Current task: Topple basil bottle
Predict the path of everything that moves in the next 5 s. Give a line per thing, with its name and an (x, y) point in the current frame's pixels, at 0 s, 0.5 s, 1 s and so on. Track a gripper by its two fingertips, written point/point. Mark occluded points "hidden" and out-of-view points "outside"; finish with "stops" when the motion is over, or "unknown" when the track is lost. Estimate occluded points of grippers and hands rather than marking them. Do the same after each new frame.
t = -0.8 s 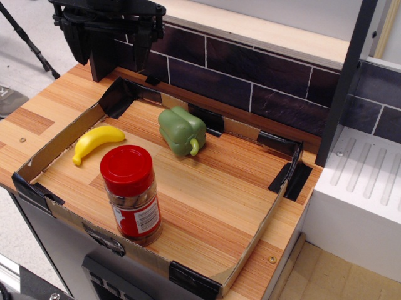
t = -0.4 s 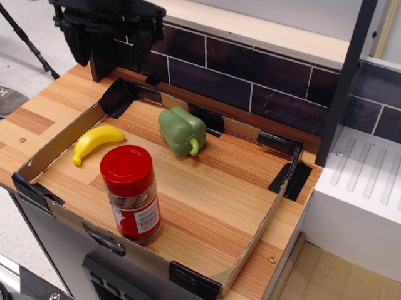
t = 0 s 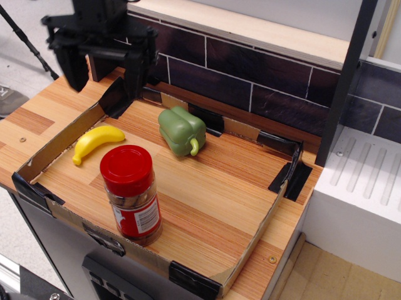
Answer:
spice bottle with red lid: (132, 195) (132, 195) (132, 195) (128, 194) (123, 187) (118, 180) (129, 176) (145, 185) (153, 197) (166, 202) (178, 207)
black robot gripper: (78, 91)/(134, 98) (104, 121)/(152, 140) (123, 148)/(157, 178) (115, 157)/(141, 186) (109, 152)/(136, 180) (102, 147)/(131, 175) (118, 139)/(151, 173) (151, 144)/(184, 186) (168, 156)/(200, 194) (175, 148)/(216, 176) (182, 131)/(229, 151)

